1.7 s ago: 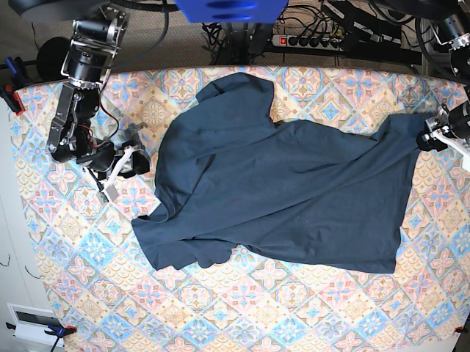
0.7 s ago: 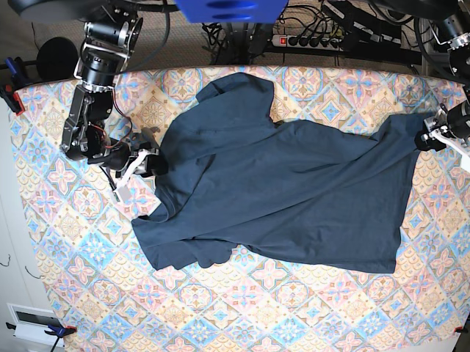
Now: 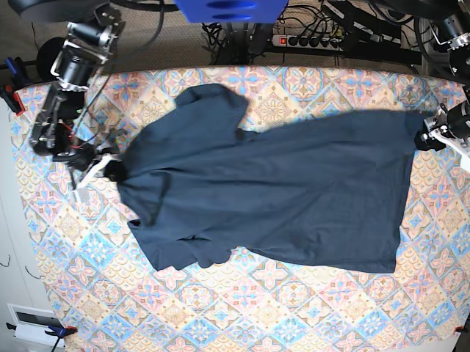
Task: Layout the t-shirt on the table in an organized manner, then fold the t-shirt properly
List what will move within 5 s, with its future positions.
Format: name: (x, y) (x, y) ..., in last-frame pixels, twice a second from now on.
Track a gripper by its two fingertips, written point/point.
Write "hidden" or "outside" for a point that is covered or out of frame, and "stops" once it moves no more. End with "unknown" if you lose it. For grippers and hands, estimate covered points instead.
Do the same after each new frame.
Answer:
dark blue t-shirt: (272, 186) (261, 176) (256, 172) stops
robot's left gripper: (430, 136)/(416, 141) (428, 136)/(418, 140) (418, 185)/(409, 190) (388, 215)/(379, 221) (383, 206)/(373, 212) (382, 198)/(372, 204) (382, 197)/(372, 203) (382, 197)/(371, 203) stops
robot's right gripper: (130, 168)/(130, 168) (95, 149)/(94, 149) (86, 154)/(82, 155) (74, 202)/(64, 204) (99, 226)/(90, 228) (108, 240)/(98, 242) (143, 245)/(134, 251) (143, 225)/(134, 231) (198, 213)/(191, 222) (191, 218)/(184, 227) (177, 230)/(169, 239)

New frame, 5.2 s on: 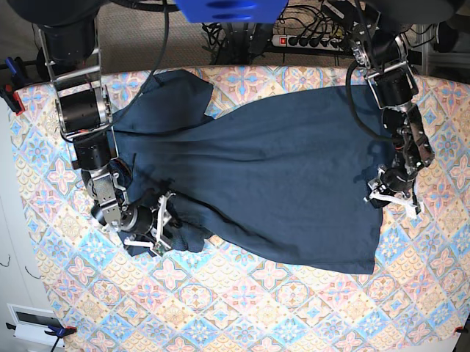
dark blue t-shirt: (256, 172) (254, 175) (254, 176) (255, 177) (255, 177) (255, 177) (255, 177) (255, 177) (255, 177) (253, 178) (251, 180)
robot's left gripper: (381, 195)/(372, 201) (384, 191)/(374, 197) (384, 189)/(375, 195) (386, 183)/(378, 190) (394, 151)/(384, 154) (406, 96)/(396, 99) (395, 92)/(384, 94) (401, 93)/(390, 95) (390, 106)/(381, 108) (387, 114)/(387, 114) (387, 148)/(387, 148)
robot's right gripper: (174, 222)/(167, 230) (171, 229)/(170, 230) (196, 276)/(195, 276) (174, 265)/(167, 270) (115, 246)/(106, 250) (111, 171)/(102, 176) (119, 137)/(110, 142) stops

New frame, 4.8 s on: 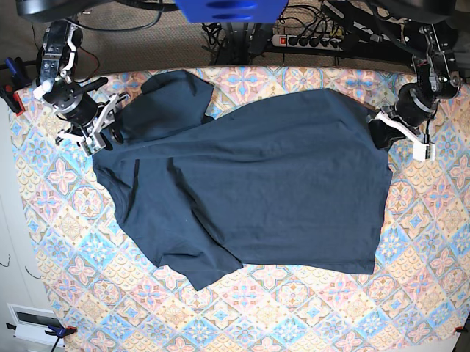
dark blue t-shirt: (253, 178) (249, 182) (246, 186) (245, 188) (245, 188) (245, 188) (245, 188) (245, 187) (245, 187) (251, 180) (256, 172)
robot's left gripper: (377, 140)/(376, 140) (401, 179)/(400, 179) (389, 157)/(369, 167) (406, 147)/(386, 159) (383, 157)/(360, 167) (388, 152)/(380, 155) (392, 147)/(378, 152) (393, 150)/(376, 159) (380, 147)/(379, 147) (388, 116)/(387, 116) (390, 87)/(379, 86)

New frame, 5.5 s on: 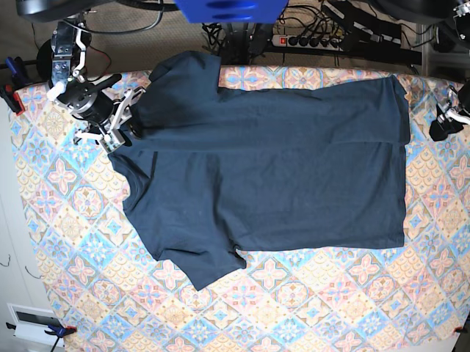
dark blue t-shirt: (260, 164) (260, 164) (260, 164) (260, 164) (260, 164) (257, 168) (253, 174) (249, 178) stops
robot's left gripper: (438, 128)/(427, 133) (422, 154)/(413, 164) (402, 179)/(390, 187) (401, 177)/(390, 186) (400, 173)/(390, 182) (394, 187)/(394, 187) (400, 227)/(400, 227) (415, 246)/(412, 250) (419, 194)/(408, 204) (432, 138)/(424, 151) (408, 138)/(402, 156)
robot's right gripper: (138, 130)/(130, 136) (166, 137)/(159, 144) (160, 130)/(153, 136) (160, 127)/(153, 132) (160, 127)/(153, 132) (160, 127)/(153, 132) (156, 125)/(149, 130) stops

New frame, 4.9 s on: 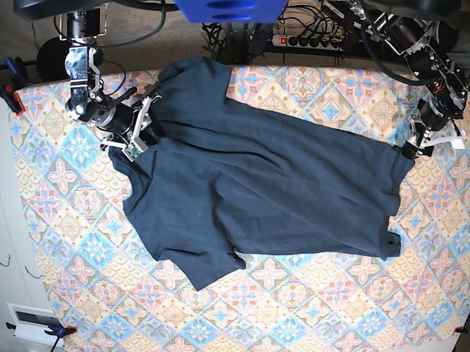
dark blue t-shirt: (248, 178) (248, 178) (251, 176) (255, 172) (254, 171) (251, 170) (248, 169) stops
robot's left gripper: (410, 135)/(403, 154) (395, 152)/(390, 171) (400, 150)/(400, 150) (403, 120)/(400, 123) (409, 115)/(405, 121) (405, 105)/(400, 110) (405, 121)/(401, 126) (394, 122)/(394, 123) (396, 122)/(396, 122) (401, 123)/(400, 123) (400, 123)/(400, 123)
robot's right gripper: (155, 124)/(148, 129) (155, 124)/(148, 129) (153, 125)/(146, 131) (153, 126)/(146, 131) (138, 126)/(130, 132) (129, 133)/(121, 140) (130, 116)/(122, 123) (112, 112)/(103, 117) (112, 107)/(97, 114) (122, 92)/(108, 100) (122, 116)/(108, 123)

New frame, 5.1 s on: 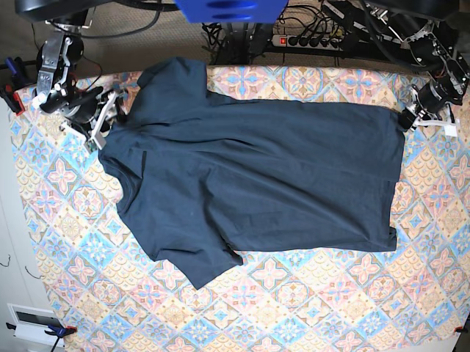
robot's right gripper: (122, 113)/(108, 120) (120, 108)/(110, 113) (97, 114)/(94, 115) (93, 115)/(84, 118) (133, 86)/(122, 93) (146, 70)/(138, 80) (85, 110)/(83, 111) (128, 84)/(118, 95) (144, 83)/(135, 96) (147, 100)/(142, 108) (109, 112)/(108, 114)

